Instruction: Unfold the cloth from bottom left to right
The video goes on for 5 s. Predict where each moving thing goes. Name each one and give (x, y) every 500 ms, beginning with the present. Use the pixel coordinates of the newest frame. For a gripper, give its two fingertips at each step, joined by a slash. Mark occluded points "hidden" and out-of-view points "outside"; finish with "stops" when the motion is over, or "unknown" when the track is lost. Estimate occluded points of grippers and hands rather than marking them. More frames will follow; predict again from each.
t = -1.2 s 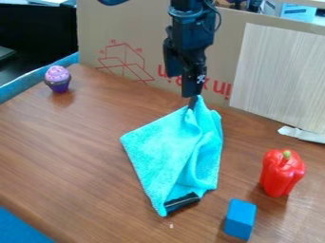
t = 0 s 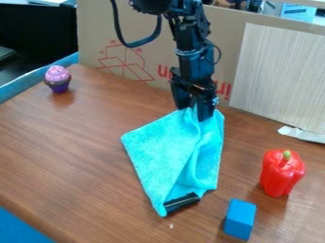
turquoise cloth with black tape: (177, 154) (179, 153) (177, 155) (171, 160) (158, 163) (142, 166) (128, 161) (122, 164) (118, 164) (117, 165) (117, 174)
black robot gripper: (205, 120)/(183, 109) (201, 115)/(190, 109) (183, 116)/(178, 111) (142, 133)/(138, 128) (105, 143)/(102, 138) (72, 151)/(69, 145) (46, 142)/(45, 135) (44, 144)/(43, 138) (42, 139)/(41, 132) (42, 127)/(42, 117) (52, 130)/(53, 111)

